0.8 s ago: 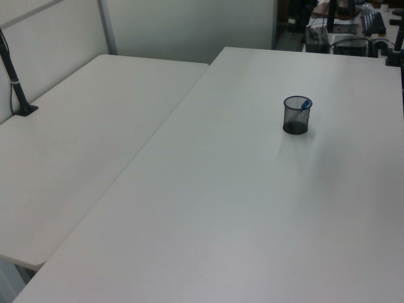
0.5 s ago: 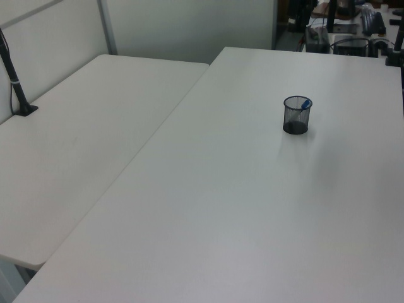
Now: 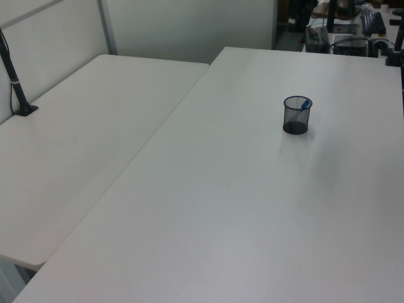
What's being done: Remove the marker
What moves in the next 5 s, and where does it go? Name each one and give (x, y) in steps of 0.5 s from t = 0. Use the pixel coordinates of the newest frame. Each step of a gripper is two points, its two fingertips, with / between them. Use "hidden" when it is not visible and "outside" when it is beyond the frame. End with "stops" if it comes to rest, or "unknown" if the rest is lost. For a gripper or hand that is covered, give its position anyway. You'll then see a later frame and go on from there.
gripper: (304, 25)/(291, 32) (310, 28)/(304, 37) (321, 39)/(326, 50) (322, 59)/(317, 72) (314, 71)/(312, 84) (310, 87)/(309, 91) (306, 94)/(298, 101) (311, 94)/(300, 103) (311, 102)/(301, 110) (308, 105)/(304, 108) (307, 105)/(304, 107)

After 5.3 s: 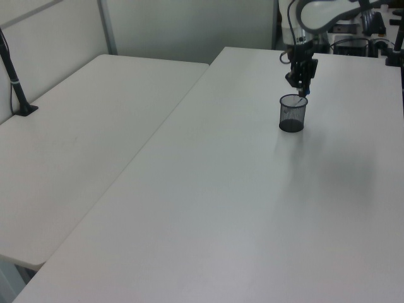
blue and white marker: (296, 104) (304, 85) (324, 94) (350, 133) (351, 156) (339, 169) (330, 181) stops
gripper: (306, 94)/(303, 96) (312, 75)/(309, 78) (333, 80)/(331, 82) (360, 117)/(359, 120) (350, 141)/(349, 144) (334, 151)/(331, 154) (319, 156)/(310, 167) (313, 140)/(298, 155) (315, 82)/(299, 95) (330, 29)/(313, 38) (314, 28)/(302, 37)

